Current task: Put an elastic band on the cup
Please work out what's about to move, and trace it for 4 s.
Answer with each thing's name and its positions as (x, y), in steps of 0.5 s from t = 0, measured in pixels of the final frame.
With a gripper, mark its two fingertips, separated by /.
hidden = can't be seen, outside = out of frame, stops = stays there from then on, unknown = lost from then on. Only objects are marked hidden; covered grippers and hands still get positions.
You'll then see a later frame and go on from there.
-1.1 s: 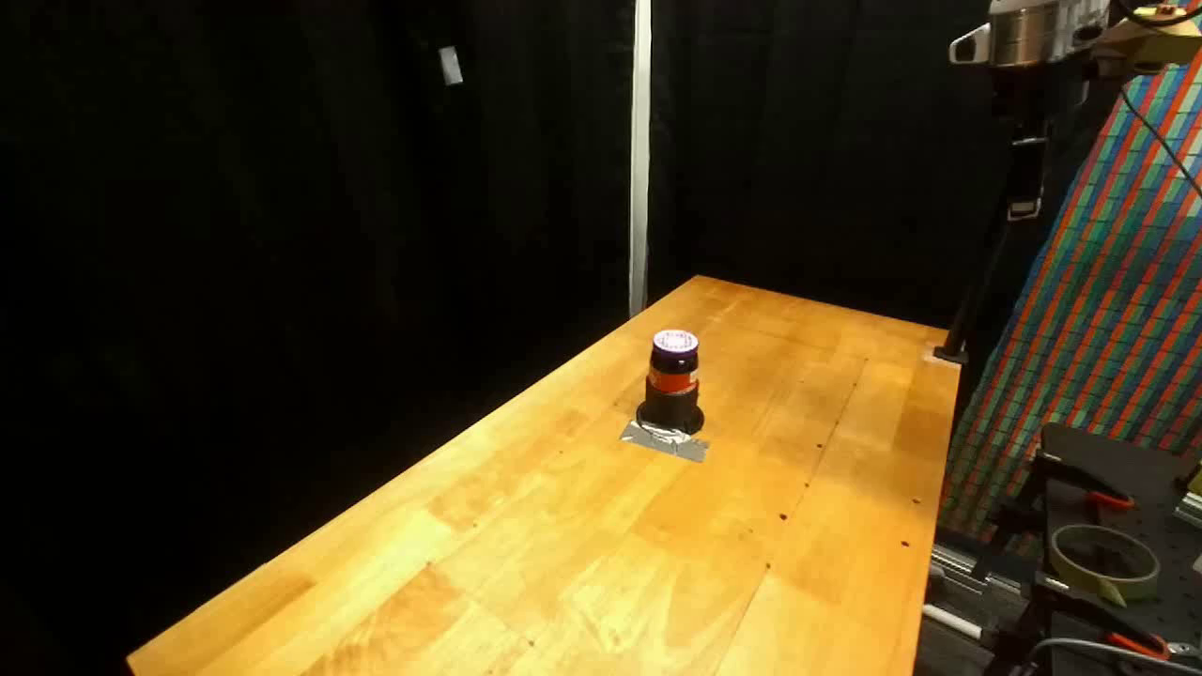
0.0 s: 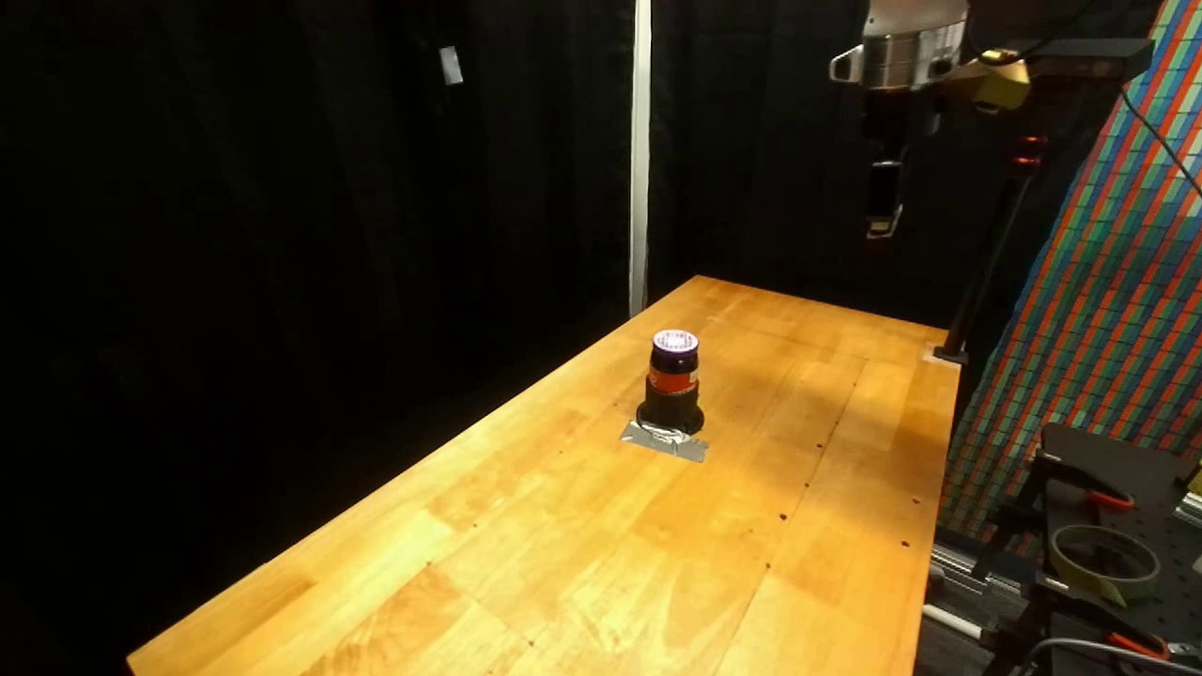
thin elastic band: (886, 223) (772, 269) (680, 302) (661, 326) (661, 346) (670, 342) (682, 346) (689, 352) (690, 352)
gripper: (894, 214)/(884, 243) (768, 275)/(754, 301) (692, 295)/(670, 321) (669, 315)/(646, 341) (673, 337)/(650, 362) (682, 338)/(660, 361) (704, 341)/(683, 364) (728, 357)/(711, 377) (729, 362)/(723, 369)

